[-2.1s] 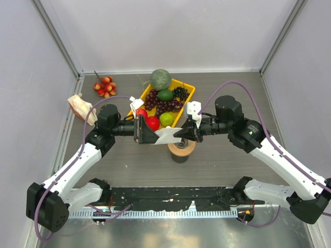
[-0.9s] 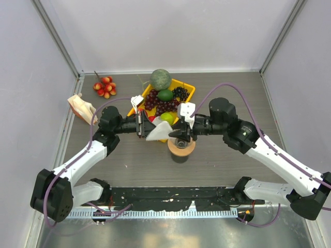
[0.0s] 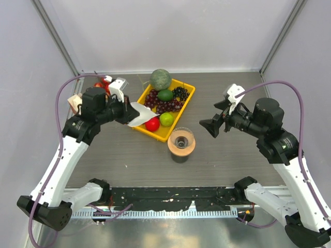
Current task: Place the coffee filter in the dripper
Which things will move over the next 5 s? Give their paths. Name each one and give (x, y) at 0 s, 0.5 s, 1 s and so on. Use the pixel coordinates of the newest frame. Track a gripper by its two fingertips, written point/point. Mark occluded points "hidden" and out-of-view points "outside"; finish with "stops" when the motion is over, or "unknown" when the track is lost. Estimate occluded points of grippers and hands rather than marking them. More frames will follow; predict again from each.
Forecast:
white paper coffee filter: (141, 115) (142, 115) (145, 109) (147, 103) (146, 102) (149, 99) (152, 96) (150, 96) stops
robot's left gripper: (139, 113)/(139, 113) (128, 116)/(128, 116) (139, 100)/(139, 101) (144, 95)/(144, 95) (143, 91)/(143, 91) (143, 91)/(144, 91) (138, 89)/(149, 93) (146, 92)/(149, 93) (149, 93)/(149, 93) (151, 94)/(151, 94) (148, 93)/(148, 93)
robot's right gripper: (200, 121)/(214, 105) (204, 109)/(220, 96) (168, 102)/(183, 86) (153, 103)/(168, 86) (148, 100)/(165, 86) (154, 91)/(159, 87) (156, 88)/(157, 88) (155, 89)/(155, 89) (152, 89)/(153, 89) (150, 91)/(151, 90) (153, 91)/(167, 83)

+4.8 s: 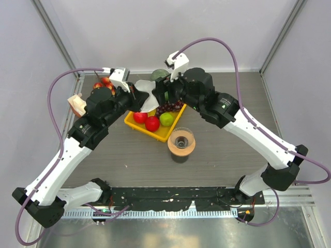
white paper coffee filter: (147, 96) (149, 95) (151, 95) (152, 93) (150, 93) (151, 99) (153, 106) (151, 107) (154, 106) (162, 108) (183, 129)
robot's left gripper: (148, 93)/(148, 93) (149, 91)/(150, 91) (147, 90)/(150, 90) (137, 93)/(149, 93) (148, 94)/(148, 94) (139, 94)/(150, 96) (141, 96)/(149, 99) (146, 97)/(146, 97) (142, 98)/(148, 99) (141, 103)/(156, 109) (136, 111)/(148, 121)
robot's right gripper: (153, 91)/(168, 83) (154, 91)/(159, 88) (154, 91)/(155, 90) (158, 87)/(159, 87) (154, 90)/(155, 90) (156, 94)/(157, 93) (156, 101)/(156, 100) (155, 104)/(155, 104) (158, 102)/(158, 102) (164, 104)/(164, 104) (187, 126)/(187, 125)

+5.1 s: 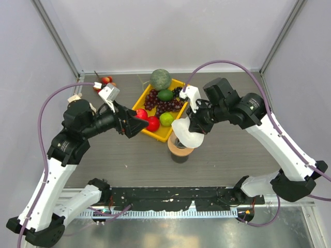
white paper coffee filter: (187, 133) (186, 135) (184, 134) (183, 134) (182, 136) stops
robot's left gripper: (137, 112)/(148, 122) (136, 114)/(147, 122) (133, 115)/(145, 122) (130, 115)/(142, 120) (126, 114)/(139, 118) (126, 115)/(138, 119) (127, 115)/(138, 119) (128, 115)/(139, 119) stops
robot's right gripper: (190, 130)/(190, 129) (186, 134)/(187, 133) (184, 133)/(190, 126) (186, 130)/(187, 127) (182, 137)/(182, 137) (181, 142)/(182, 141) (181, 144)/(182, 140) (181, 141)/(181, 140) (181, 143)/(181, 142) (180, 141)/(181, 140) (182, 137)/(182, 136)

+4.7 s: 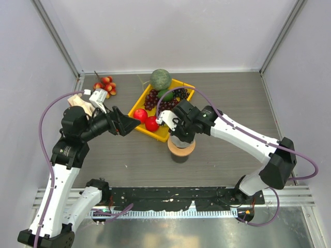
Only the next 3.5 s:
robot's left gripper: (129, 117)/(140, 120) (130, 117)/(141, 121) (150, 127)/(154, 130) (166, 132)/(168, 133) (171, 137)/(173, 138) (170, 138)/(174, 140) (159, 125)/(165, 137) (116, 117)/(132, 123)
robot's right gripper: (182, 140)/(182, 140) (182, 134)/(183, 133) (196, 121)/(198, 119) (194, 128)/(196, 127) (193, 133)/(194, 131) (192, 134)/(195, 131) (195, 134)/(205, 119) (222, 123)/(241, 114)

